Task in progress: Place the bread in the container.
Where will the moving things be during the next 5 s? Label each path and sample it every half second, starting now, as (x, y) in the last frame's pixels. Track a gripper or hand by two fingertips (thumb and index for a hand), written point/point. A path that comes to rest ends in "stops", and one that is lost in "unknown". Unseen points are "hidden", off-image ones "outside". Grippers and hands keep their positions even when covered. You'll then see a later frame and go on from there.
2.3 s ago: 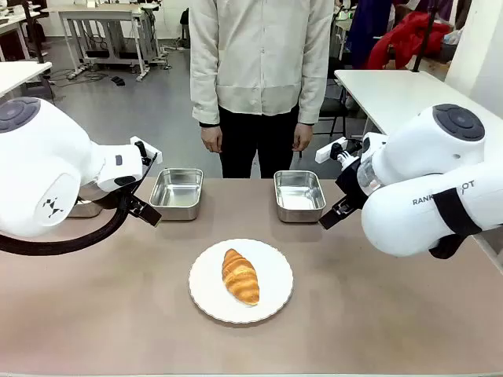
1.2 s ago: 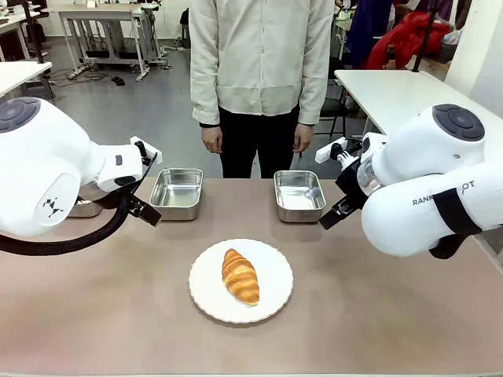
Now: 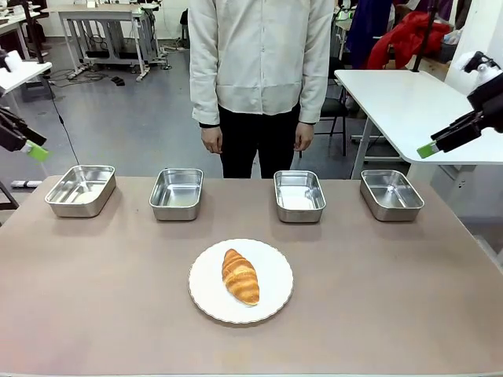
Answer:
robot's left gripper: (48, 160)/(48, 145) (50, 161)/(50, 146) (30, 143)/(29, 129) (9, 120)/(9, 105) outside outside stops
robot's right gripper: (433, 142)/(420, 153) (430, 140)/(414, 153) (449, 126)/(434, 136) (485, 109)/(472, 113) (501, 106)/(490, 107) stops

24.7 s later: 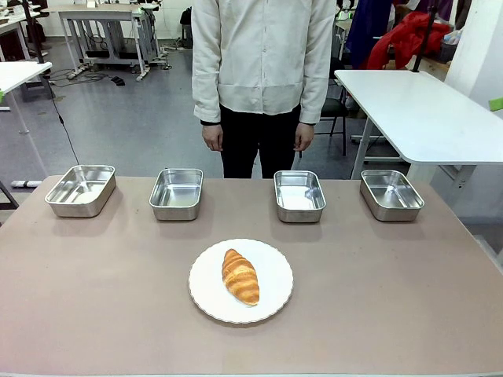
hand on the left: (222, 150)/(218, 151) (221, 150)/(217, 151) (221, 150)/(217, 150) (221, 149)/(217, 150) (221, 149)/(217, 150) (222, 150)/(218, 150) (222, 150)/(218, 151) (221, 150)/(217, 151) (221, 149)/(217, 150) (225, 146)/(221, 147) (237, 144)/(233, 145)
hand on the right: (295, 149)/(299, 151) (294, 149)/(299, 151) (294, 149)/(299, 151) (294, 149)/(299, 151) (294, 149)/(299, 151) (295, 149)/(299, 151) (295, 149)/(299, 151) (296, 150)/(300, 153) (300, 156)/(303, 161) (294, 159)/(298, 168) (293, 157)/(295, 171)

